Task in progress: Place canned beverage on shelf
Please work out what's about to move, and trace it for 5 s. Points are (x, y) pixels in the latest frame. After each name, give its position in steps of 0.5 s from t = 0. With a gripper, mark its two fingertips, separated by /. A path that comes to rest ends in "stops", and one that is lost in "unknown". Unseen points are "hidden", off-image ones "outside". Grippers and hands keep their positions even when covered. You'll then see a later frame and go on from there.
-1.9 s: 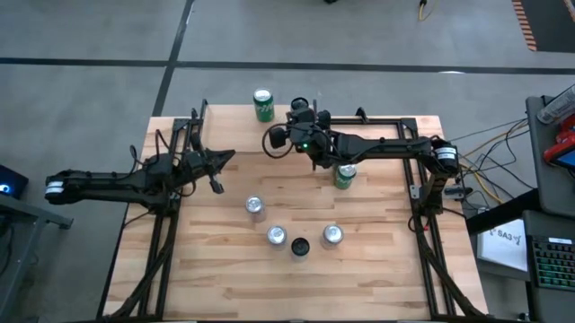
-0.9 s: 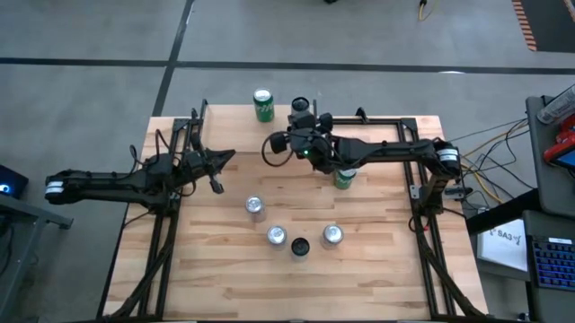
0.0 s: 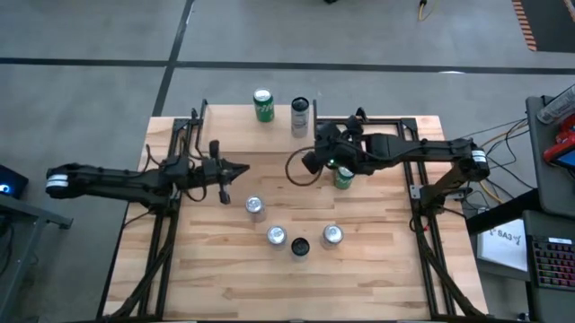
robot's left gripper: (250, 167)/(250, 167) (264, 163)/(264, 163) (281, 133)/(281, 133) (288, 116)/(288, 116) (291, 115)/(291, 115) (292, 114)/(292, 114) (280, 127)/(280, 127) (263, 174)/(263, 174) (257, 180)/(257, 180) stops
robot's right gripper: (317, 136)/(317, 136) (323, 151)/(323, 151) (324, 153)/(324, 153) (328, 153)/(328, 152) (328, 154)/(328, 154) (328, 154)/(328, 154) (323, 162)/(324, 162) (310, 183)/(310, 183) (310, 184)/(310, 184) (319, 211)/(319, 211) (337, 224)/(337, 224)

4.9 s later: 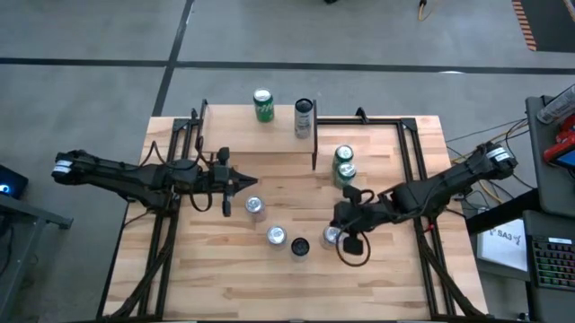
silver soda can with red lettering: (332, 237) (332, 237) (332, 237) (332, 237) (334, 237) (334, 238) hidden hidden hidden hidden (290, 183)
robot's left gripper: (257, 180)/(257, 180) (256, 171)/(256, 171) (256, 168)/(256, 168) (256, 168)/(256, 168) (256, 168)/(256, 168) (259, 169)/(259, 169) (259, 169)/(259, 169) (259, 169)/(259, 169) (259, 169)/(259, 169) (258, 166)/(260, 172) (259, 160)/(263, 178)
robot's right gripper: (330, 226)/(330, 225) (342, 222)/(342, 221) (341, 230)/(342, 214) (335, 245)/(335, 221) (334, 238)/(333, 214) (339, 243)/(342, 218) (340, 246)/(343, 222) (339, 249)/(342, 225) (332, 245)/(334, 226) (333, 225)/(335, 207) (300, 196)/(301, 175)

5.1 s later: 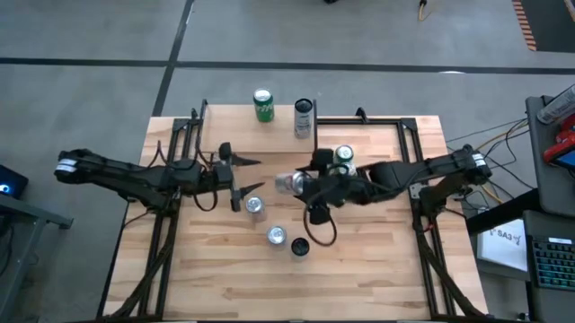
silver soda can with red lettering: (290, 183) (284, 176) (281, 174) (280, 173) (279, 173) (278, 172) (255, 163) (237, 155) (228, 151) (221, 147) (223, 144)
robot's left gripper: (261, 163)/(264, 182) (269, 164)/(272, 184) (280, 165)/(284, 188) (276, 164)/(279, 187) (276, 165)/(279, 187) (277, 163)/(281, 182) (260, 156)/(267, 175) (228, 143)/(237, 162) (221, 137)/(230, 155) (221, 137)/(231, 155) (217, 133)/(230, 154)
robot's right gripper: (294, 192)/(296, 171) (285, 184)/(285, 164) (282, 183)/(282, 164) (280, 183)/(280, 163) (278, 181)/(279, 161) (277, 180)/(279, 160) (269, 177)/(273, 149) (248, 163)/(255, 134) (226, 162)/(234, 134) (210, 157)/(218, 131) (212, 150)/(219, 131)

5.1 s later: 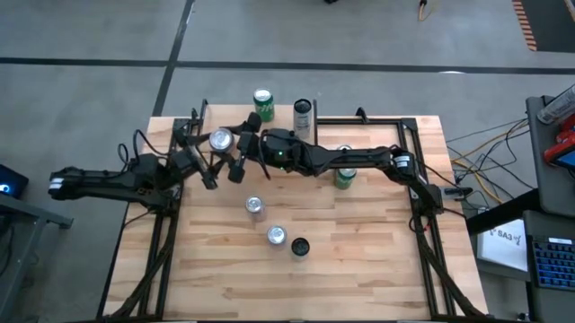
silver soda can with red lettering: (223, 144) (234, 122) (236, 127) (239, 130) (243, 131) (247, 133) (250, 134) (250, 134) (250, 134) (248, 134) (243, 132)
robot's left gripper: (215, 132)/(228, 152) (198, 122)/(216, 140) (171, 114)/(191, 128) stops
robot's right gripper: (213, 147)/(220, 129) (222, 121)/(233, 106) (222, 124)/(234, 111) (229, 129)/(243, 119) (236, 130)/(251, 122) (239, 130)/(255, 122) (238, 129)/(256, 119) (231, 124)/(250, 110) (249, 140)/(253, 136) (262, 134)/(262, 134) (253, 130)/(253, 130)

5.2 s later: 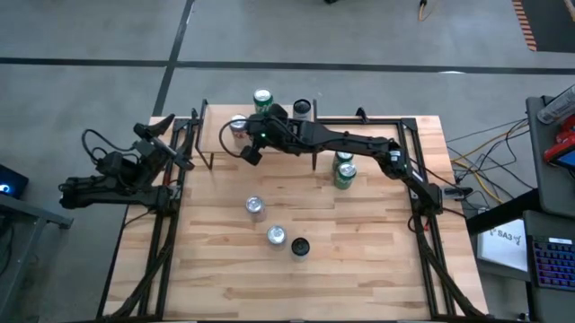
silver soda can with red lettering: (240, 131) (236, 128) (236, 128) (236, 128) (236, 126) (232, 119) stops
robot's left gripper: (176, 115)/(195, 130) (183, 118)/(202, 134) (213, 132)/(222, 144) (241, 145)/(241, 146) (242, 133)/(242, 133) (236, 124)/(236, 124) (232, 121)/(232, 121) (237, 121)/(237, 121) (232, 101)/(232, 101) stops
robot's right gripper: (250, 130)/(250, 130) (245, 127)/(245, 127) (246, 127)/(246, 127) (267, 125)/(267, 125) (270, 127)/(270, 127) (272, 128)/(272, 128) (274, 130)/(274, 130) (293, 126)/(293, 126) (300, 131)/(300, 131) stops

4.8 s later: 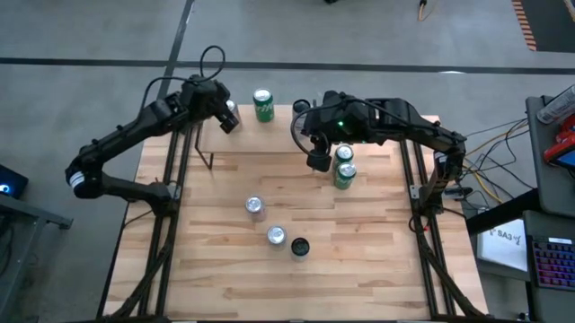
robot's left gripper: (228, 98)/(228, 98) (232, 101)/(232, 101) (227, 102)/(227, 102) (222, 100)/(222, 100) (219, 101)/(219, 101) (222, 123)/(222, 123) (224, 118)/(224, 118) (221, 114)/(221, 114) stops

